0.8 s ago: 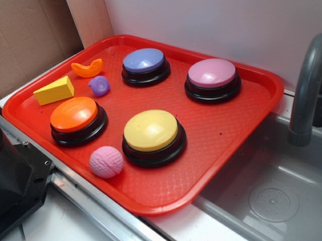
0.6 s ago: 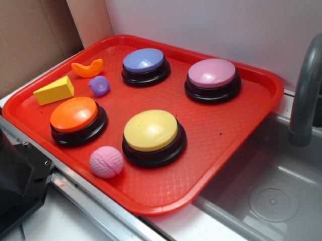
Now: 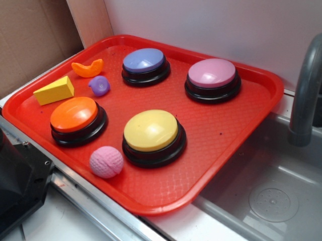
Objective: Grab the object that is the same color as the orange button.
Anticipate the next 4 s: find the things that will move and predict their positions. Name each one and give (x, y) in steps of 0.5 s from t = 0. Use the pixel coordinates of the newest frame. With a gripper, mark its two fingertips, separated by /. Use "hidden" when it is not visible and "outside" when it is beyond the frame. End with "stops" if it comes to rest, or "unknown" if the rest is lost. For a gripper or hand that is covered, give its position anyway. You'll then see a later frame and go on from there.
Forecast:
orange toy fruit slice: (88, 69) (88, 69) (88, 69) (87, 69) (87, 69) (86, 66) (84, 52) (82, 37) (80, 22)
robot's right gripper: outside (40, 1)/(63, 1) (59, 14)/(76, 16) (76, 41)/(90, 45) (78, 60)/(92, 66) (83, 73)/(97, 79) (86, 76)/(93, 79) (84, 74)/(92, 75) (81, 33)/(91, 33)

